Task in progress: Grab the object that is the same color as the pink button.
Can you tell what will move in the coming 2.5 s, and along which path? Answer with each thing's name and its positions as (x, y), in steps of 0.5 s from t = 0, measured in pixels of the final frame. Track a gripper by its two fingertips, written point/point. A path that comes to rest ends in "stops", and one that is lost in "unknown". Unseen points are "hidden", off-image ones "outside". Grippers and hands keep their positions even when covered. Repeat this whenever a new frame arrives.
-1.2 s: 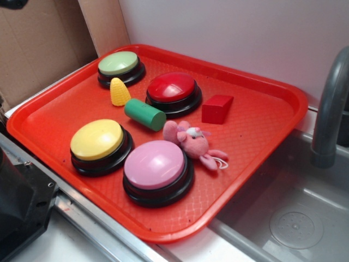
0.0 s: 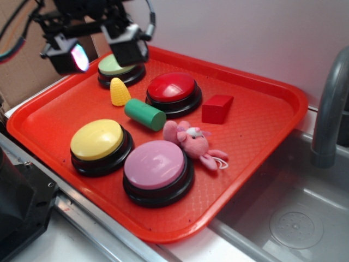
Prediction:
pink plush bunny: (193, 144) (193, 144) (197, 139) (195, 137) (193, 134) (191, 132)
robot's right gripper: (89, 74)/(136, 65) (149, 119)/(195, 112) (167, 145)/(210, 143) (174, 143)/(217, 140) (190, 140)/(225, 138) (195, 136)/(223, 136)

